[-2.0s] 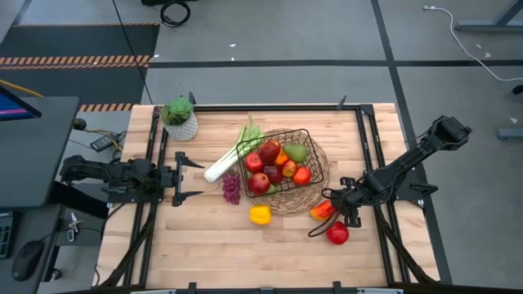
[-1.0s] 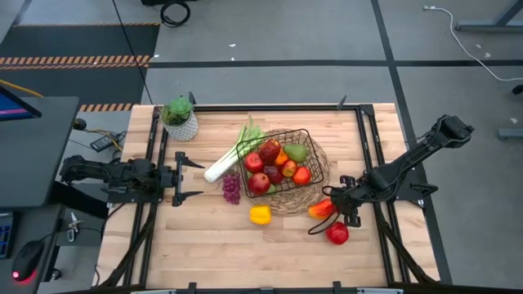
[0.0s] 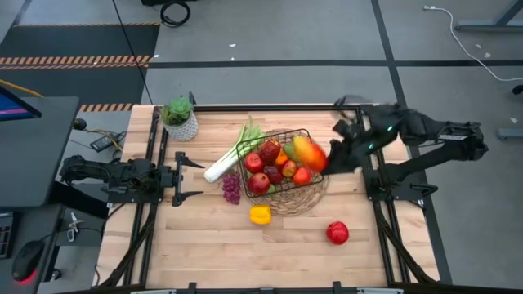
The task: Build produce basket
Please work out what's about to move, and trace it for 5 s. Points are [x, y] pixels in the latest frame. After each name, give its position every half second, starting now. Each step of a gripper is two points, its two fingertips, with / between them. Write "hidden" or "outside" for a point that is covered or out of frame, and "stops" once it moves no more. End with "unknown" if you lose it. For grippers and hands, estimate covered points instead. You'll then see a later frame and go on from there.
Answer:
red-orange mango: [311, 154] [333, 120] [299, 138] [296, 138] [294, 139] [289, 142] [287, 149] [282, 155] [278, 161] stops
robot's right gripper: [322, 175]/[318, 172] [345, 146]/[335, 148] [313, 158]/[309, 159] [308, 165]/[306, 162] [309, 152]/[309, 145] [305, 146]/[304, 138] [304, 148]/[302, 140] [301, 159]/[299, 151] [296, 161]/[295, 150] [299, 154]/[300, 139] [311, 169]/[315, 154]

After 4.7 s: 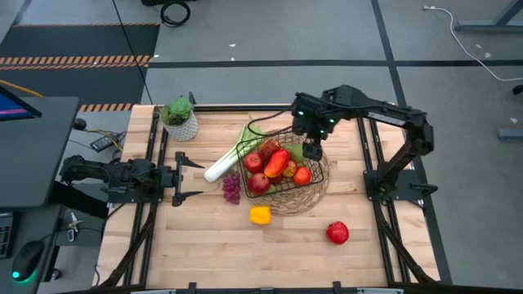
red pomegranate: [337, 233] [337, 233] [337, 233] [337, 233] [337, 233] [337, 233] [337, 234] [329, 233] [312, 212] [297, 182] [283, 151]
robot's right gripper: [304, 155]/[307, 141] [319, 183]/[322, 168] [336, 200]/[339, 183] [337, 230]/[340, 210] [340, 243]/[338, 221] [348, 246]/[337, 226] [348, 244]/[335, 225] [338, 243]/[330, 226] [321, 227]/[316, 209] [297, 183]/[298, 167] [286, 157]/[290, 155]

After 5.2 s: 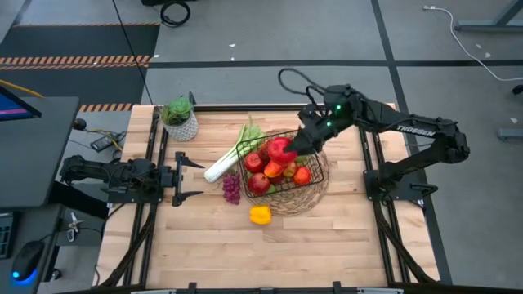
red pomegranate: [282, 150] [280, 132] [279, 137] [283, 126] [288, 137] [291, 145] [303, 162] stops
robot's right gripper: [286, 151]/[289, 156] [288, 128]/[286, 142] [285, 140]/[285, 143] [286, 132]/[289, 129] [292, 149]/[295, 137] [296, 156]/[295, 139] [308, 174]/[310, 159] [309, 175]/[311, 157] [299, 154]/[301, 134] [281, 173]/[273, 153] [282, 208]/[271, 186]

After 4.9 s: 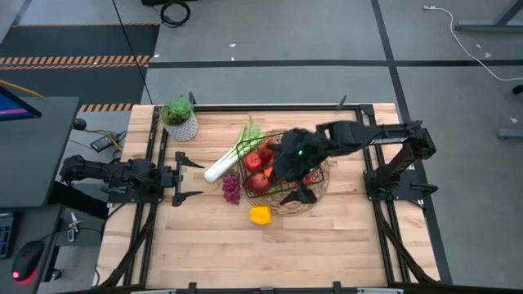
yellow bell pepper: [261, 215] [261, 215] [261, 215] [261, 215] [261, 215] [261, 214] [263, 217] [262, 219] [261, 204] [255, 174] [254, 170]
robot's right gripper: [283, 205]/[270, 182] [283, 220]/[275, 199] [293, 236]/[287, 217] [302, 250]/[292, 229] [267, 234]/[265, 210] [258, 226]/[259, 204] [263, 229]/[264, 206] [264, 228]/[265, 211] [262, 218]/[263, 200] [254, 177]/[258, 170] [257, 167]/[257, 170]

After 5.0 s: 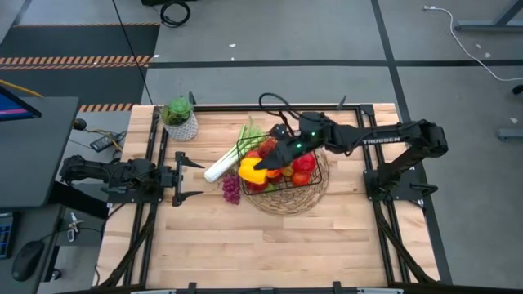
yellow bell pepper: [253, 171] [260, 154] [259, 146] [261, 140] [284, 133] [284, 138] [285, 142] [290, 143] [294, 145] [298, 137] [292, 147]
robot's right gripper: [256, 167]/[257, 170] [268, 149]/[259, 156] [267, 140]/[258, 148] [264, 139]/[264, 140] [281, 138]/[288, 131] [282, 140]/[290, 131] [281, 147]/[288, 137] [283, 150]/[282, 131] [294, 155]/[297, 138] [294, 148]/[303, 136] [288, 154]/[299, 143]

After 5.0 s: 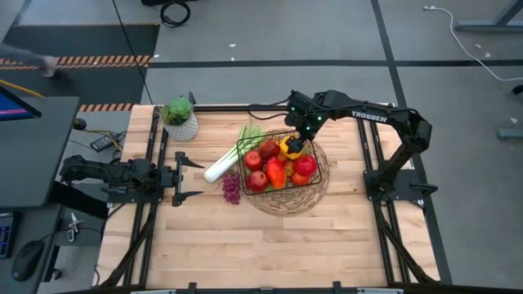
white-green celery stalk: [235, 153] [235, 153] [235, 153] [235, 153] [235, 153] [235, 153] [235, 153] [235, 153] [235, 153] [235, 152] [231, 136]
robot's left gripper: [206, 169]/[204, 192] [206, 169]/[204, 192] [206, 169]/[204, 192] [204, 163]/[196, 173] [209, 170]/[214, 179] [222, 185]/[232, 186] [216, 167]/[227, 175] [212, 152]/[222, 168] [210, 163]/[219, 178] [209, 168]/[217, 180] [206, 165]/[211, 173]
robot's right gripper: [288, 154]/[299, 143] [289, 131]/[301, 121] [276, 109]/[287, 98] [290, 133]/[300, 119] [312, 156]/[315, 137] [324, 169]/[323, 149] [315, 165]/[316, 146] [308, 168]/[310, 150] stops

